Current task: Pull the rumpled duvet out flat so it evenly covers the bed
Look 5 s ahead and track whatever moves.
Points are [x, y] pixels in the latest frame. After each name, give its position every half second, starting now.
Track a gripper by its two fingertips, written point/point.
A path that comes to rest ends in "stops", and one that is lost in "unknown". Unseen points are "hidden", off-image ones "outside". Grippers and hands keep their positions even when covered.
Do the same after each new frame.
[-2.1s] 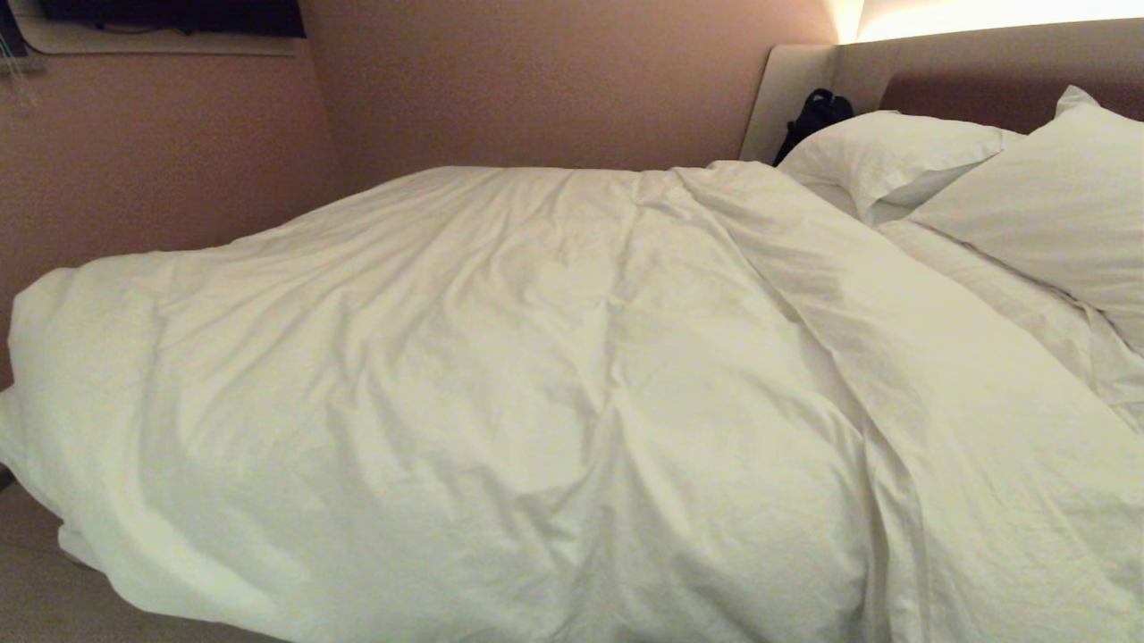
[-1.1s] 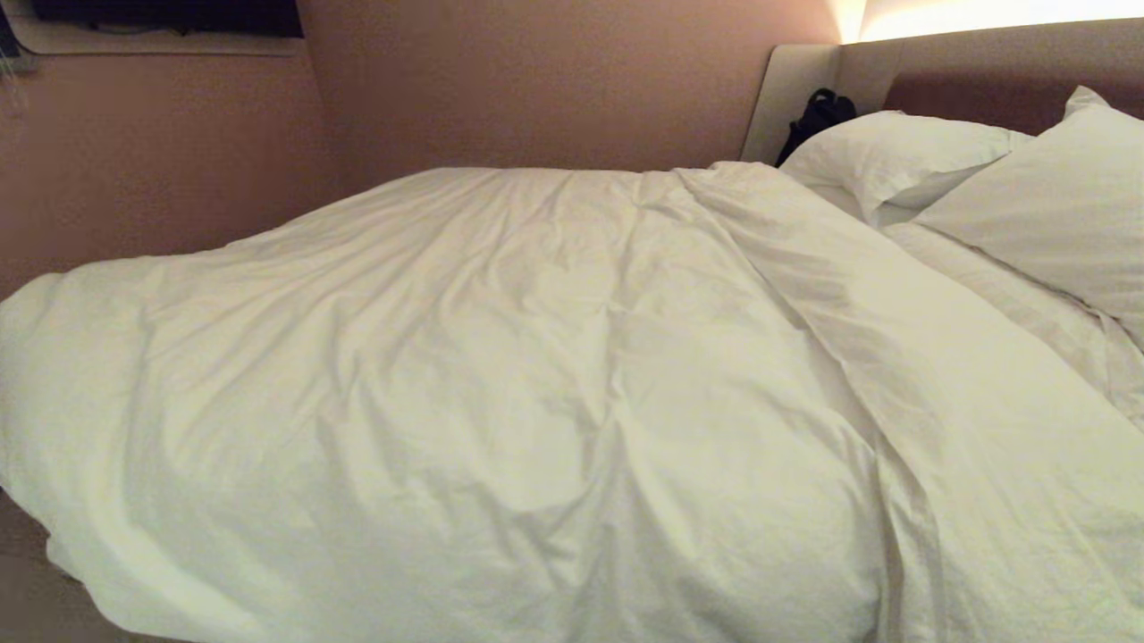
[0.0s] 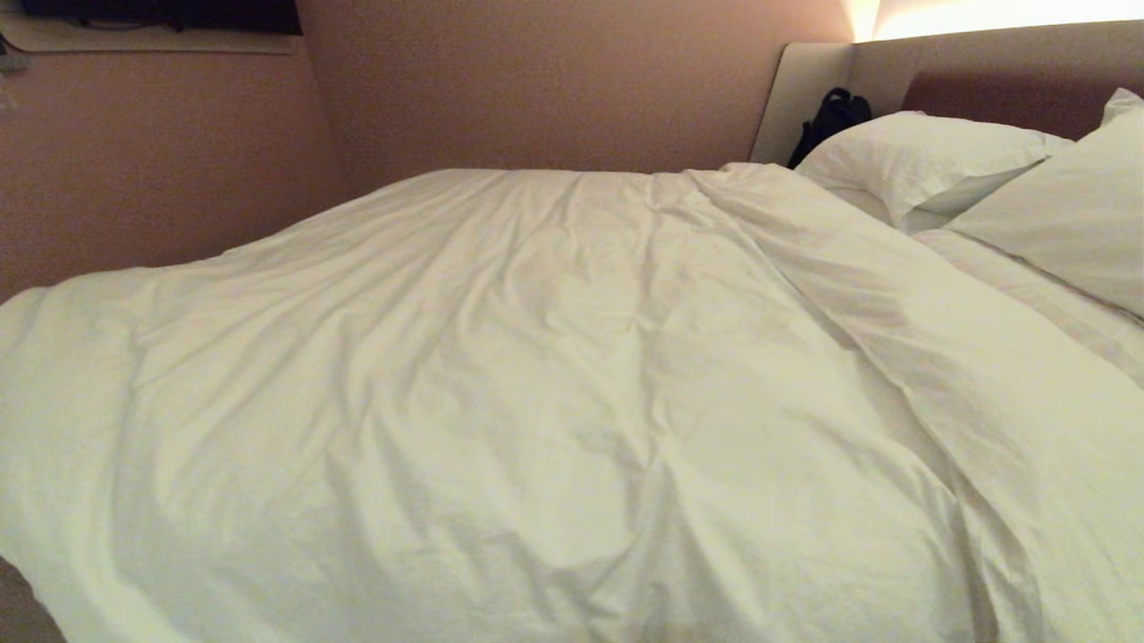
white duvet: [561, 418] [596, 415] [638, 411] [674, 409] [707, 406] [738, 403] [765, 400] stops

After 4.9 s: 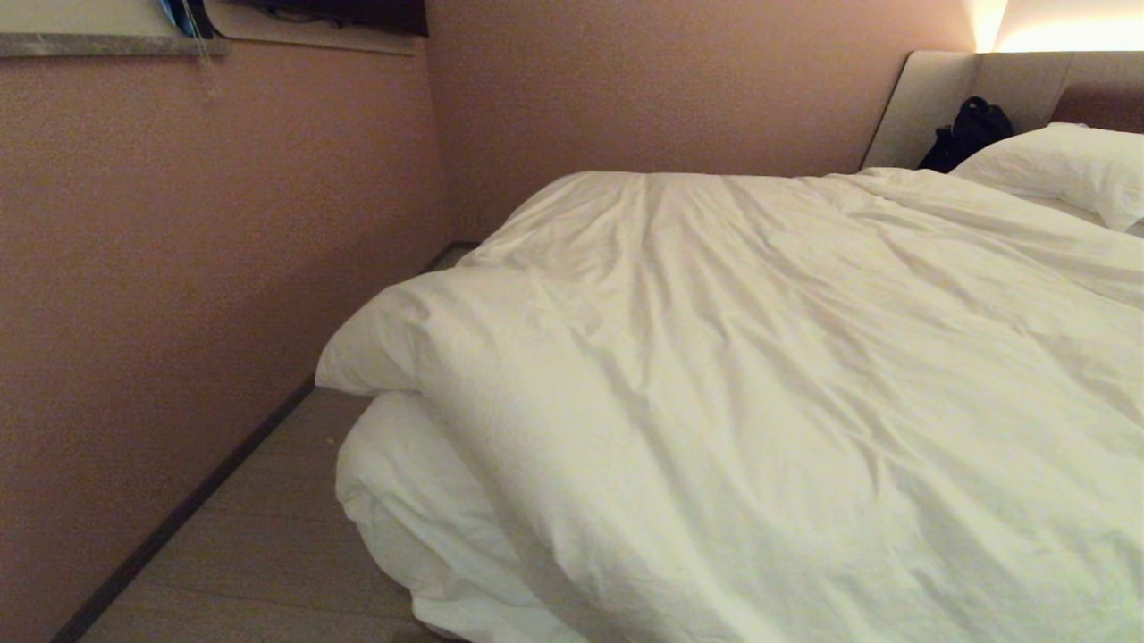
robot's left gripper: outside [54, 617]/[57, 617] [253, 431]/[255, 429] [365, 401]/[366, 399] [404, 415]/[411, 410] [414, 414]/[446, 388] [443, 411]/[484, 382] [452, 431]/[496, 401] [454, 437]/[501, 410] [460, 428]/[507, 405] [476, 418]/[502, 408]

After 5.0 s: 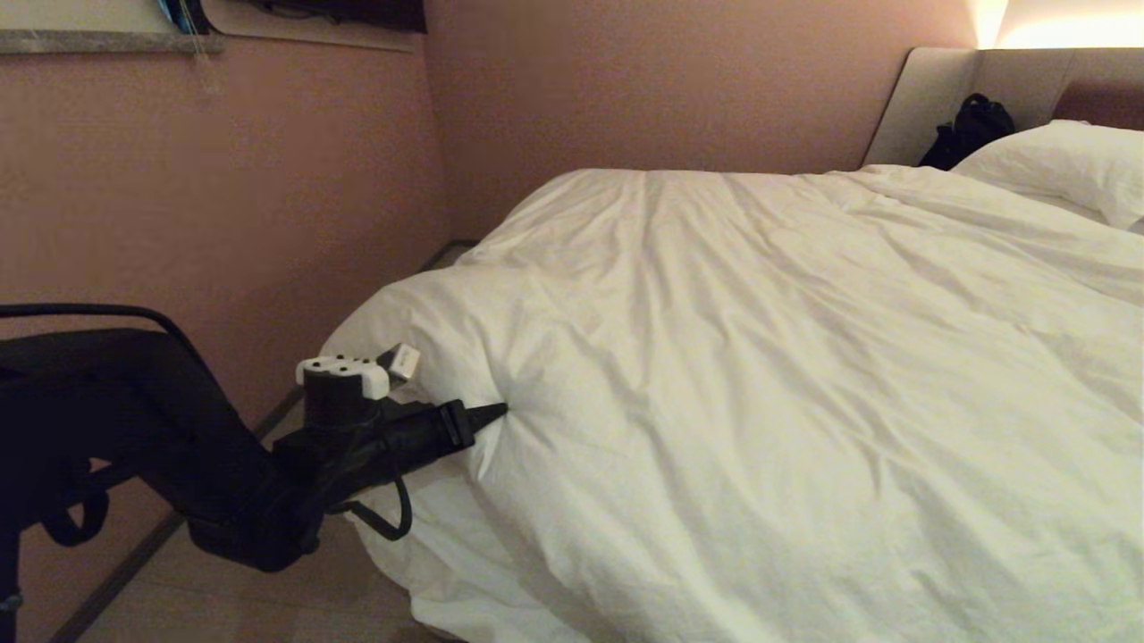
robot's left gripper: [476, 418]/[502, 408] [518, 395]/[521, 394] [542, 367]/[545, 366] [530, 306]/[533, 305] [531, 318]/[533, 316] [533, 371]/[542, 368] [470, 396]/[516, 393] [375, 413]/[440, 421] [320, 438]/[386, 443] [372, 434]/[375, 434] [418, 444]/[420, 445]

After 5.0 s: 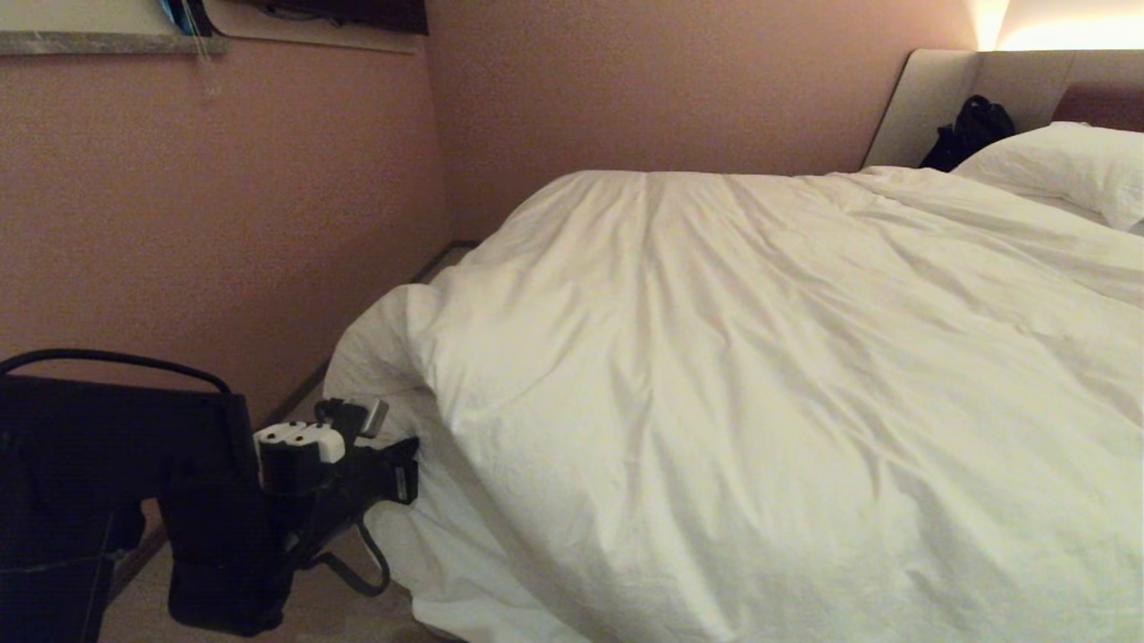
robot's left gripper: [418, 444]/[420, 445] [446, 402]/[447, 403] [472, 380]/[474, 380] [507, 362]/[509, 362] [519, 367]/[520, 367] [523, 370]/[525, 370] [514, 368]/[536, 372] [506, 357]/[549, 365] [500, 347]/[550, 354] [501, 351]/[538, 356] [518, 351]/[520, 351]

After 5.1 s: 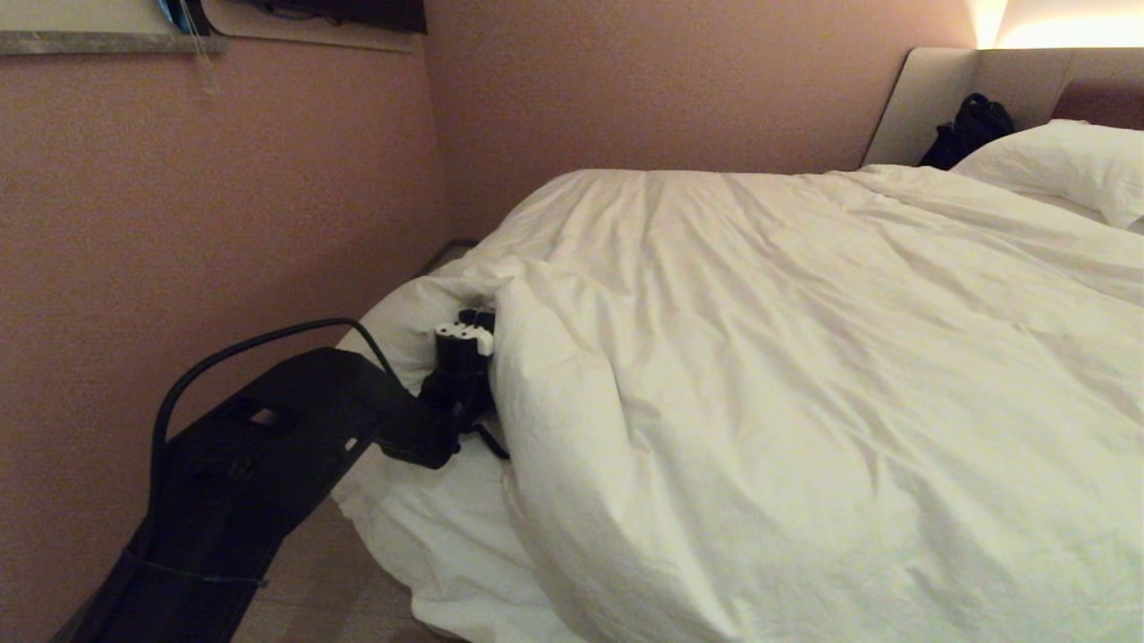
robot's left gripper: [519, 350]/[520, 351] [517, 349]/[518, 349] [497, 346]/[499, 346] [466, 305]/[467, 305] [417, 286]/[419, 286] [386, 334]/[388, 334] [372, 385]/[374, 386] [347, 402]/[388, 407] [308, 441]/[380, 451] [244, 486]/[302, 497] [273, 611]/[275, 612]

